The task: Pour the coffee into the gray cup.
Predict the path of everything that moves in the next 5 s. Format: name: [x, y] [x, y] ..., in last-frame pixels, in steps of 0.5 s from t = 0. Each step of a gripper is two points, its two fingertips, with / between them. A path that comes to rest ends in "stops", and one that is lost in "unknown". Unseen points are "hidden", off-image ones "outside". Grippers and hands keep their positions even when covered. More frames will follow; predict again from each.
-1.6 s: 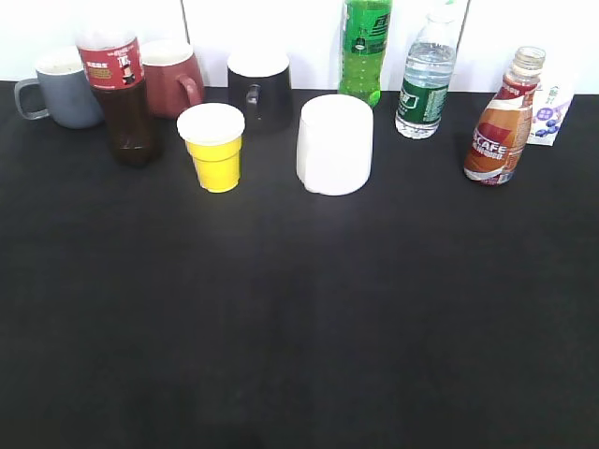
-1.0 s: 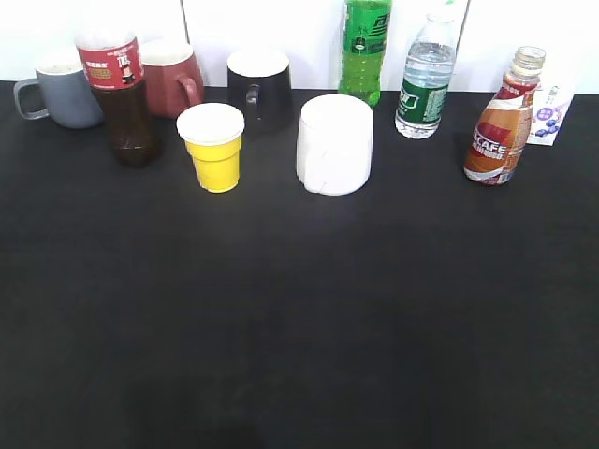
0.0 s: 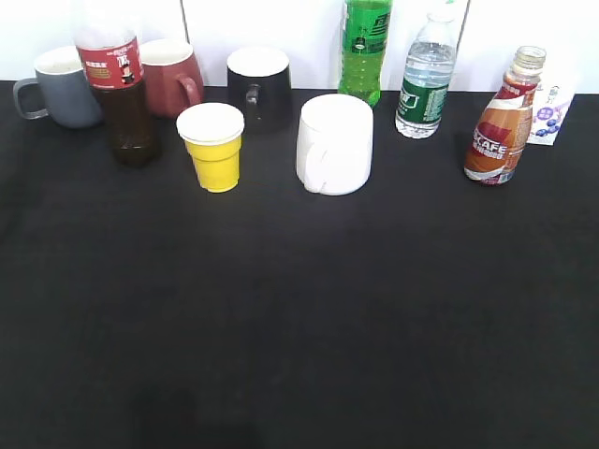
gray mug: [65, 89] [64, 88] [63, 87] [54, 87] [18, 85] [87, 140] [174, 204] [181, 217] [183, 221] stops
Nescafe coffee bottle: [504, 122] [504, 122] [504, 122] [504, 122] [504, 122] [504, 122] [504, 122] [504, 122] [504, 122] [506, 118] [506, 102]
robot's left gripper: outside outside/[3, 90] outside/[30, 94] [27, 87]/[30, 87] outside outside [138, 172]/[142, 174] [142, 179]/[146, 181] stops
robot's right gripper: outside outside outside outside outside outside outside outside [512, 160]/[566, 154] [477, 139]/[532, 135] [467, 132]/[509, 129]

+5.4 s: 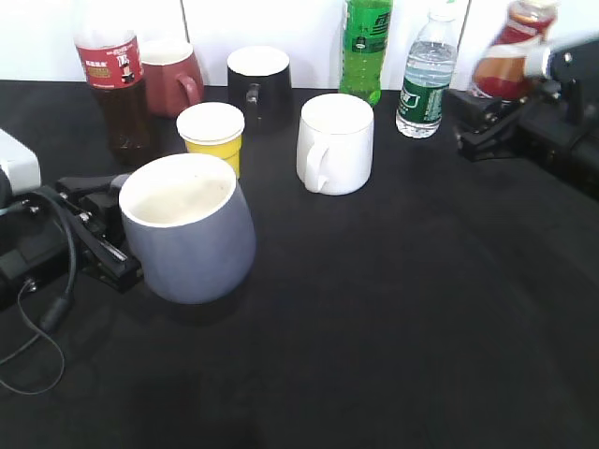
gray mug: [187, 227] [201, 257] [211, 291] [211, 293] [211, 293] [211, 292] [211, 293] [209, 292] [177, 253] [144, 215] [90, 178]
Nescafe coffee bottle: [505, 68] [323, 115] [301, 150] [290, 162] [290, 157] [291, 147] [291, 145] [292, 144] [304, 124] [317, 105] [326, 89]
robot's left gripper: [149, 183]/[153, 185] [172, 200]/[175, 203] [187, 223]/[190, 226] [189, 224]/[192, 228] [189, 224]/[192, 228] [189, 221]/[192, 225] [189, 222]/[192, 226] [189, 223]/[192, 227] [189, 223]/[192, 227] [166, 201]/[170, 204] [6, 152]/[11, 153]
robot's right gripper: [449, 97]/[492, 82] [286, 176]/[321, 135] [290, 186]/[310, 129] [292, 184]/[300, 125] [295, 152]/[298, 92] [296, 136]/[296, 76] [299, 130]/[298, 71] [299, 129]/[298, 70] [294, 131]/[303, 69] [271, 134]/[316, 106] [271, 131]/[316, 105]

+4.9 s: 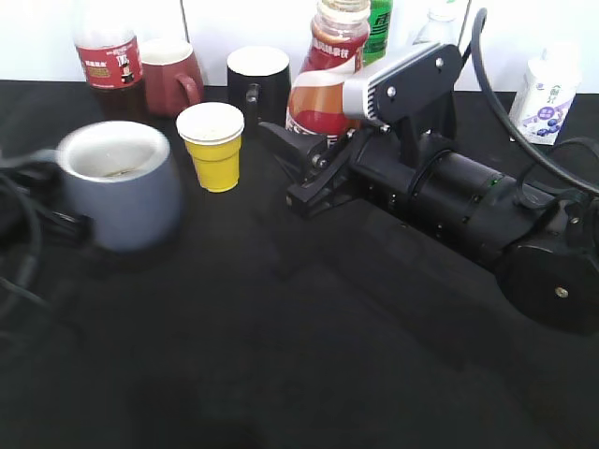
gray mug: [119, 185] [6, 154] [53, 109] [62, 100] stops
Nescafe coffee bottle: [327, 90] [326, 85] [327, 89] [327, 90] [331, 87] [342, 82] [550, 14] [510, 89] [497, 105] stops
robot's left gripper: [58, 159]/[63, 161] outside [5, 101]/[9, 102] [20, 102]/[23, 102] [14, 108]/[33, 108] outside [64, 165]/[87, 172] [72, 166]/[95, 174] [73, 165]/[95, 173] [71, 159]/[94, 166] [74, 223]/[96, 230]
robot's right gripper: [271, 132]/[316, 106] [270, 127]/[316, 101] [272, 132]/[317, 106] [273, 132]/[318, 106] [276, 129]/[322, 104] [279, 127]/[325, 103] [486, 44]/[536, 36] [467, 119]/[509, 112] [461, 124]/[501, 120] [465, 152]/[515, 146] [526, 186]/[582, 176]

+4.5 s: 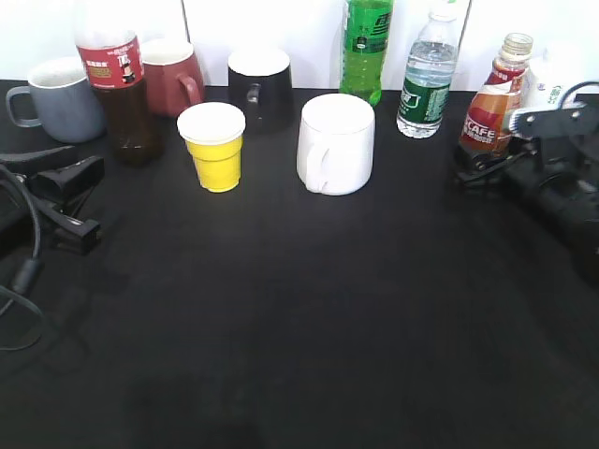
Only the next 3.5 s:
robot's left gripper: [71, 159]/[94, 166] [73, 219]/[95, 225] outside/[16, 310] outside stops
robot's right gripper: [464, 153]/[513, 146] [522, 178]/[578, 169] outside outside stops

